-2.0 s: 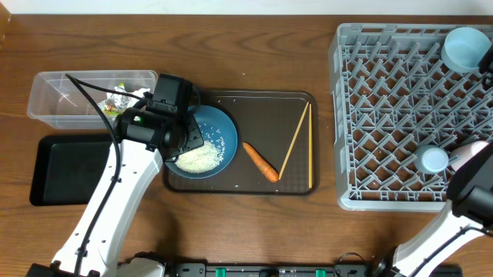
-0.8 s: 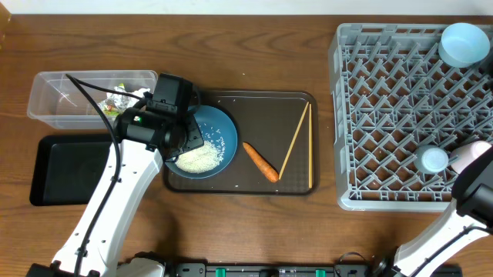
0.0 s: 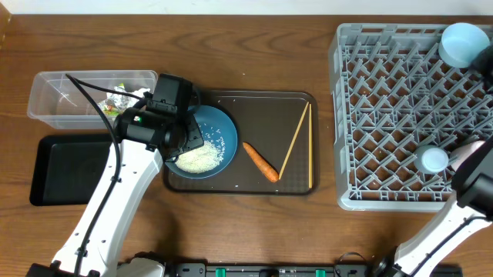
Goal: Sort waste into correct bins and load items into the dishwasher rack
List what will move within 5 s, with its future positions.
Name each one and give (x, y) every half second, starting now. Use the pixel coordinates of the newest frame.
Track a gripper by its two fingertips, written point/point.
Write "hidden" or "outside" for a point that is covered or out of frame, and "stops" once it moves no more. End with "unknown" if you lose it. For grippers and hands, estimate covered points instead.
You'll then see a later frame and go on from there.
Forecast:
small light blue bowl: (464, 45) (462, 51) (476, 42) hidden hidden (487, 46) (459, 48) hidden hidden (436, 68) (436, 68)
robot's right gripper: (485, 55)/outside (476, 60)/(476, 60) outside outside outside (480, 64)/outside (458, 71)/(473, 68) (444, 79)/(460, 75) (412, 58)/(445, 56) (313, 92)/(336, 88) (277, 142)/(299, 140)

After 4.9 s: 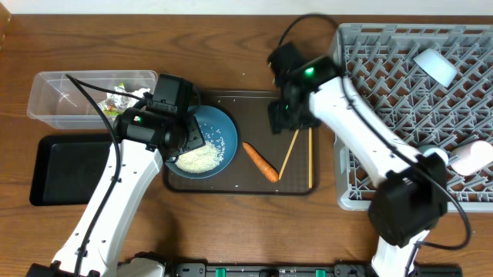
wooden chopstick: (293, 141) (293, 141) (293, 142) (294, 141) (325, 124) (358, 105) hidden (348, 142) stops
robot's right gripper: (276, 132)/(299, 129) (285, 161)/(301, 162) (292, 161)/(295, 162) (294, 161)/(294, 161) (317, 128)/(317, 128) (360, 137)/(360, 137) (348, 129)/(360, 129) (303, 130)/(315, 129) (300, 160)/(309, 159) (303, 162)/(313, 162) (306, 161)/(306, 161)

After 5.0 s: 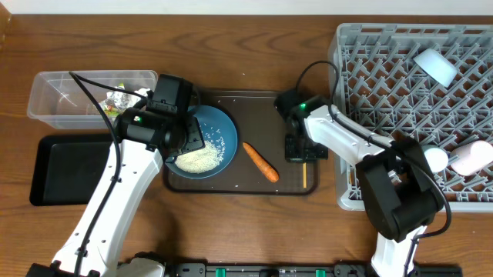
wooden chopstick: (304, 145) (327, 141) (350, 137) (348, 141) stops
orange carrot: (262, 163) (262, 163) (262, 163) (262, 163) (262, 163) (257, 159) (249, 153) (241, 147) (169, 140) (90, 155) (70, 176)
robot's left gripper: (171, 144)/(195, 138) (171, 144)/(195, 138) (171, 144)/(195, 138) (175, 145)/(204, 136) (231, 155)/(260, 146) (253, 169)/(278, 157) (261, 171)/(269, 167) (260, 160)/(266, 158) (166, 134)/(173, 130) (80, 160)/(84, 154) (70, 181)/(73, 174)
robot's right gripper: (306, 161)/(306, 161) (346, 116)/(346, 116) (358, 147)/(359, 147) (350, 123)/(376, 125) (399, 107)/(428, 114) (397, 107)/(425, 114) stops

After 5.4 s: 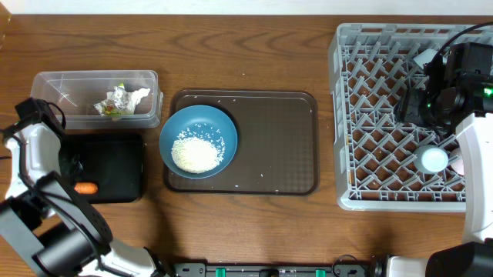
orange carrot: (72, 187) (70, 194) stops
large blue bowl: (198, 142) (198, 142) (198, 142) (198, 142) (194, 143) (186, 147) (174, 152) (155, 154) (124, 150) (108, 145) (101, 142)
white rice: (196, 155) (196, 155) (196, 155) (196, 155) (194, 157) (187, 161) (177, 167) (160, 169) (130, 166) (115, 163) (107, 166)
robot's left gripper: (73, 183)/(82, 165) (142, 130)/(160, 116) (218, 135)/(240, 133) (225, 142)/(240, 141) (232, 139)/(233, 139) (224, 147)/(224, 147) (215, 153)/(216, 153) (193, 144)/(194, 144) (155, 129)/(156, 129) (125, 119)/(125, 119) (102, 117)/(102, 116)

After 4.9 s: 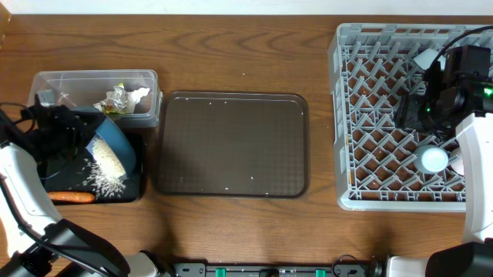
large blue bowl: (102, 142) (98, 143) (91, 146) (91, 144) (105, 141) (144, 135) (189, 134) (235, 133) (253, 132) (253, 132) (261, 119)
white rice: (107, 164) (106, 173) (106, 177) stops
robot's left gripper: (103, 116)/(103, 116) (97, 120)/(97, 120) (86, 123)/(86, 122) (83, 121)/(83, 120) (82, 123)/(82, 123) (177, 107)/(177, 107) (268, 120)/(268, 120) (258, 126)/(279, 128) (167, 147)/(192, 137) (148, 155)/(176, 143) (147, 156)/(175, 145)
robot's right gripper: (395, 118)/(424, 124) (396, 118)/(425, 125) (396, 119)/(425, 126) (396, 122)/(425, 128) (396, 124)/(424, 130) (396, 123)/(425, 129) (396, 124)/(424, 130) (395, 116)/(425, 123) (319, 88)/(344, 82) (272, 117)/(292, 111) (284, 126)/(284, 126)

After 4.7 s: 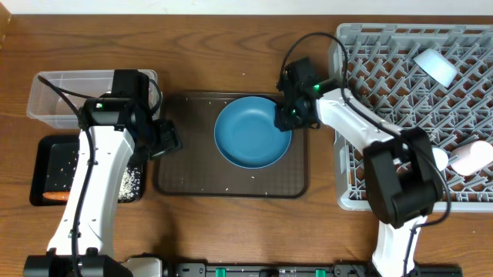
large blue bowl: (253, 132) (266, 111) (383, 83) (467, 62) (428, 66) (401, 73) (385, 95) (383, 100) stops
robot's left gripper: (148, 156)/(175, 145) (147, 156)/(175, 145) (147, 156)/(175, 144) (147, 156)/(175, 145) (147, 156)/(175, 145) (147, 156)/(175, 145) (147, 156)/(175, 145) (145, 150)/(177, 138) (142, 162)/(179, 155) (132, 169)/(173, 162) (128, 174)/(170, 166)
robot's right gripper: (278, 125)/(287, 124) (304, 98)/(304, 98) (485, 40)/(485, 40) (491, 63)/(491, 63) (447, 66)/(449, 66) (393, 88)/(432, 82) (388, 74)/(436, 77) (414, 82)/(461, 93) (404, 119)/(443, 134) (406, 141)/(453, 152) (397, 169)/(442, 182)

